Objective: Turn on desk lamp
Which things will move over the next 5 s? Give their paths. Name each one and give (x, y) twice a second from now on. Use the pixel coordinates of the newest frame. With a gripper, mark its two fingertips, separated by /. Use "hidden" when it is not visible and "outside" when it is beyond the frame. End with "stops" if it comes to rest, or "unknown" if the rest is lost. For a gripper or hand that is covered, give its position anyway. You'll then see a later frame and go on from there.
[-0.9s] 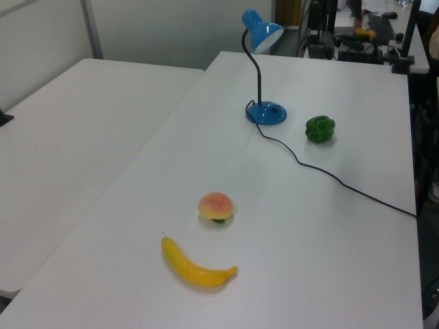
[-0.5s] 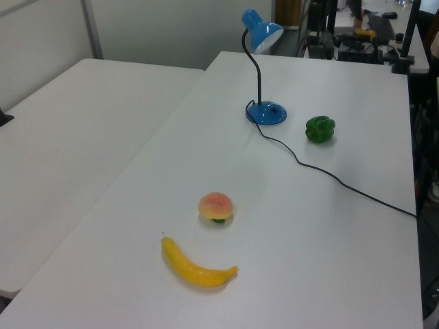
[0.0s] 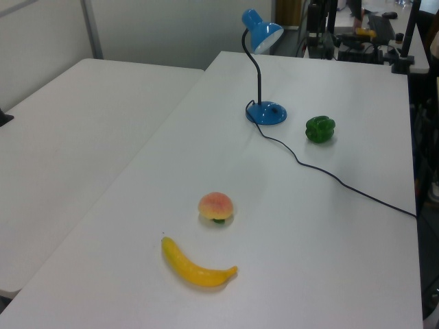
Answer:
gripper: (320, 33)/(313, 45) (319, 33)/(312, 46) (316, 46)/(314, 49) (315, 49)/(315, 49) (309, 70)/(309, 70) (301, 92)/(301, 92) (293, 106)/(293, 106) (283, 105)/(283, 105) (276, 105)/(276, 105) stops

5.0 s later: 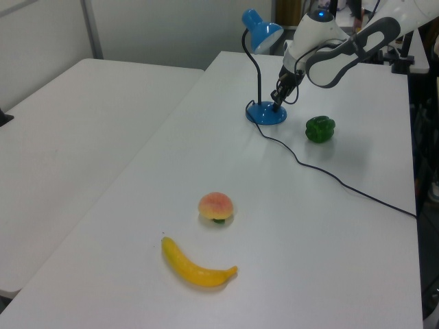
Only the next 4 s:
gripper: (275, 106)/(275, 107) (274, 107)/(273, 107) (272, 107)/(272, 107) (271, 106)/(271, 106) (275, 106)/(275, 106) (289, 103)/(289, 103) (295, 91)/(295, 91) (314, 67)/(314, 67) (316, 54)/(313, 64)

